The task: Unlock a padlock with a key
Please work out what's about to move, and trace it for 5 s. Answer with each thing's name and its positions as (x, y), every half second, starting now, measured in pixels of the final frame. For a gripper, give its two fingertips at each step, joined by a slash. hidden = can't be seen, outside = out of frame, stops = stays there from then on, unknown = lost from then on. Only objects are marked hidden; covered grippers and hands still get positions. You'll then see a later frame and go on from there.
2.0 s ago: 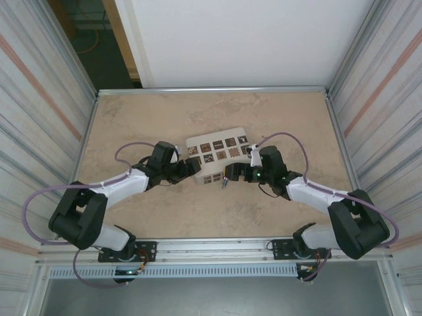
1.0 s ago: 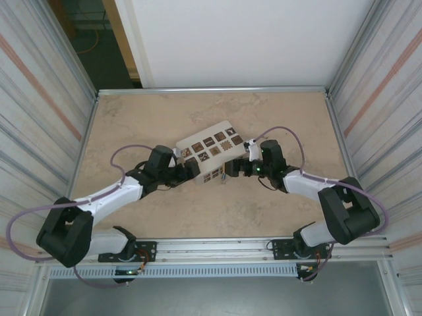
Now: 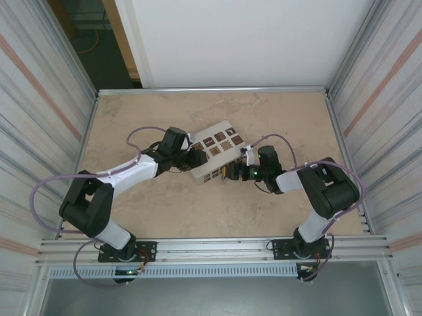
small blue padlock: (224, 176) (222, 176) (220, 176) (223, 176) (224, 177) (225, 177) (228, 175) (228, 171) (232, 164) (238, 163) (245, 173)
small silver key: (223, 181) (220, 180) (217, 179) (220, 180) (221, 181) (222, 181) (224, 179) (225, 175) (229, 167) (235, 167) (242, 177)
robot's right gripper: (223, 169)/(231, 168) (217, 170)/(224, 169) (217, 171)/(223, 170) (220, 172)/(224, 171) (224, 171)/(225, 171) (226, 170)/(226, 170) (228, 166)/(229, 167) (229, 165)/(229, 165) (233, 156)/(233, 157) (240, 155)/(241, 155) (248, 164)/(248, 164)

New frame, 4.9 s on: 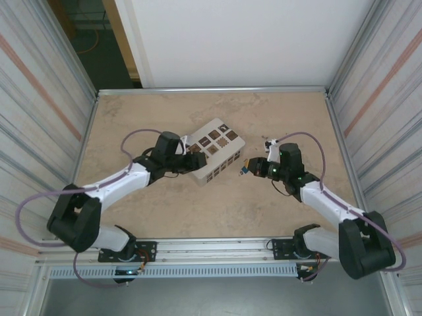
small blue padlock: (245, 169) (247, 190) (238, 206) (233, 209) stops
small silver key: (241, 173) (244, 194) (236, 212) (231, 215) (234, 217) stops
robot's left gripper: (199, 161)/(206, 159) (172, 164)/(183, 161) (145, 170)/(165, 165) (140, 175)/(161, 169) (140, 175)/(160, 169) (139, 175)/(160, 169) (135, 172)/(157, 167) (122, 168)/(147, 163) (116, 161)/(142, 155) (103, 161)/(128, 152) (112, 157)/(136, 152)
robot's right gripper: (247, 161)/(247, 161) (246, 181)/(246, 181) (235, 199)/(236, 199) (229, 202)/(230, 202) (229, 202)/(232, 202) (234, 193)/(239, 193) (241, 182)/(253, 181) (260, 167)/(280, 169) (282, 160)/(306, 164) (288, 155)/(311, 159) (283, 150)/(305, 152)

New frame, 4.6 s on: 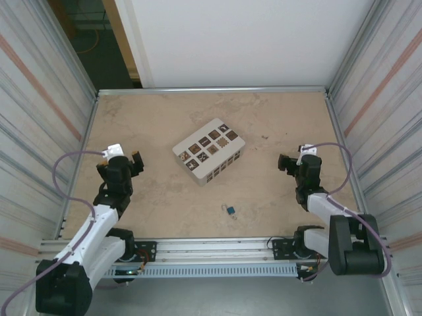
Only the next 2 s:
robot's left gripper: (104, 161)/(129, 153) (112, 156)/(137, 151) (119, 153)/(143, 149) (121, 150)/(145, 148) (124, 142)/(147, 142)
robot's right gripper: (287, 154)/(310, 157) (282, 151)/(304, 152) (283, 142)/(305, 144) stops

